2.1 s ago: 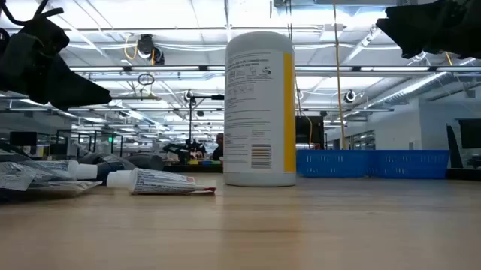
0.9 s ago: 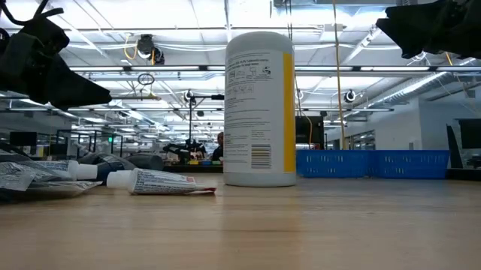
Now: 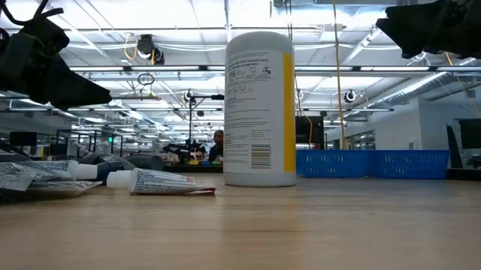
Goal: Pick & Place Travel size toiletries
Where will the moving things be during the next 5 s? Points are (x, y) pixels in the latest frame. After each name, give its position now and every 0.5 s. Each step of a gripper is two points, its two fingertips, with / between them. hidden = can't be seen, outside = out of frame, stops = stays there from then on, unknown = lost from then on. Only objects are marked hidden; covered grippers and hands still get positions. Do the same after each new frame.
robot's left gripper: (114, 96)/(111, 91) (115, 91)/(111, 95) (112, 84)/(103, 80) (116, 88)/(112, 83) (130, 106)/(129, 105) (128, 119)/(125, 116) (129, 124)/(126, 122) (107, 134)/(101, 136) (107, 142)/(94, 148) (110, 141)/(94, 149) (108, 160)/(88, 169)
robot's right gripper: (385, 28)/(376, 36) (385, 28)/(376, 36) (386, 27)/(376, 37) (386, 26)/(375, 41) (386, 28)/(375, 42) (385, 31)/(374, 45) stops

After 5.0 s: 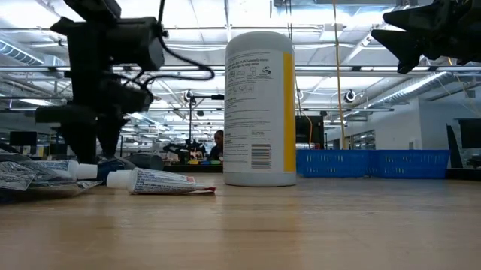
gray toiletry bottle: (107, 164) (108, 151) (109, 139) (121, 116) (178, 53) (227, 2) (243, 2) (259, 2) (263, 3) (267, 3) (268, 5)
robot's left gripper: (108, 160)/(88, 169) (107, 172)/(86, 182) (94, 169)/(77, 176) (117, 118)/(112, 119) (196, 29)/(198, 20) outside (267, 3)/outside outside outside outside (273, 4)/outside
robot's right gripper: (383, 35)/(373, 48) (383, 35)/(373, 48) (383, 35)/(373, 48) (383, 34)/(373, 48) (383, 19)/(372, 36) outside/(341, 10) outside outside outside outside outside

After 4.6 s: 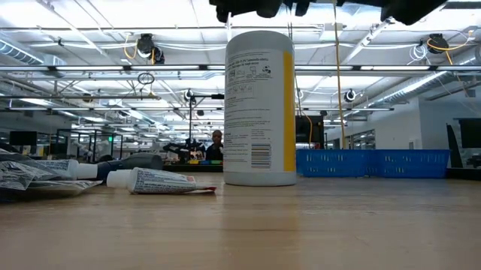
gray toiletry bottle: (268, 3) (268, 6) (275, 12) (311, 32) (337, 63) (357, 103) (367, 129) (373, 140) hidden hidden hidden
robot's left gripper: outside (273, 4)/outside (268, 8)/outside (234, 24)/(240, 12) (223, 28)/(228, 18) (209, 43)/(215, 33) (202, 50)/(208, 42) (200, 53)/(206, 45) (199, 53)/(205, 45) (191, 61)/(196, 55) (172, 87)/(177, 88)
robot's right gripper: outside outside outside (289, 9)/(292, 19) (321, 71)/(330, 72) (345, 108)/(356, 105) (354, 134)/(365, 129) (359, 144)/(370, 140) (358, 146)/(370, 141) (348, 145)/(358, 142) (314, 108)/(321, 110)

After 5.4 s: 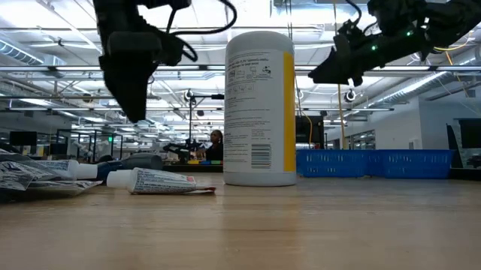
dark blue tube: (96, 173) (96, 173) (96, 173) (96, 173) (95, 172) (117, 129) (142, 73) (201, 21) hidden hidden hidden
white and blue toothpaste tube: (59, 170) (59, 170) (59, 170) (59, 170) (54, 167) (67, 173) (72, 175) stops
robot's left gripper: (134, 124)/(139, 122) (102, 138)/(114, 140) (99, 171)/(111, 172) (102, 181)/(111, 181) (109, 175)/(114, 175) (136, 137)/(140, 137) (164, 79)/(168, 78) (224, 14)/(228, 9) outside outside outside
robot's right gripper: (309, 75)/(314, 80) (306, 68)/(309, 74) (305, 64)/(308, 70) (305, 63)/(307, 69) (305, 63)/(307, 69) (305, 63)/(307, 69) (305, 63)/(307, 69) (302, 44)/(303, 52) outside/(301, 4) outside outside

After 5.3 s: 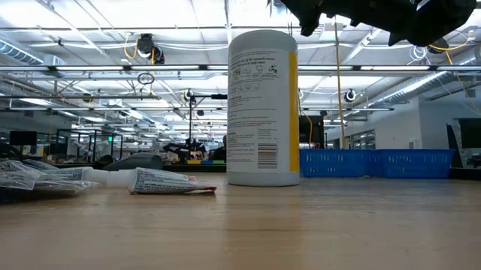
dark blue tube: hidden hidden hidden hidden hidden (299, 26) (332, 63) (368, 103) (381, 117) (384, 127) (386, 135)
robot's left gripper: outside outside outside outside outside outside outside (231, 9)/outside (221, 20)/(225, 2) (218, 23)/(222, 5) (218, 23)/(222, 5)
robot's right gripper: outside outside outside outside outside (285, 23)/(286, 32) (329, 74)/(334, 77) (371, 116)/(377, 115) (385, 125)/(391, 123) (389, 141)/(395, 137) (389, 144)/(397, 139)

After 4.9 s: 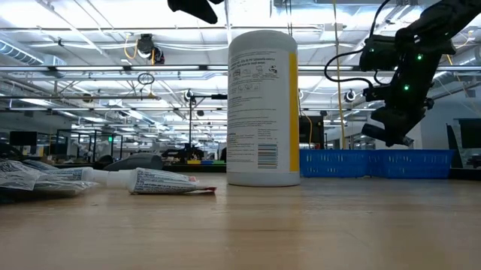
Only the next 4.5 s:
white and red toothpaste tube: (158, 178) (158, 178) (158, 178) (158, 178) (158, 178) (158, 178) (158, 178) (160, 178) (152, 168) (143, 159)
robot's left gripper: (218, 23)/(222, 5) (215, 26)/(219, 8) (190, 45)/(198, 38) (161, 88)/(167, 86) (150, 134)/(156, 134) (140, 157)/(138, 160) (134, 184)/(129, 191) (128, 189)/(125, 191) (123, 186)/(122, 187) (130, 137)/(129, 137)
robot's right gripper: (390, 144)/(396, 140) (389, 145)/(397, 139) (359, 137)/(367, 137) (333, 110)/(338, 114) (319, 69)/(320, 78) (316, 56)/(316, 67) (316, 53)/(315, 64) stops

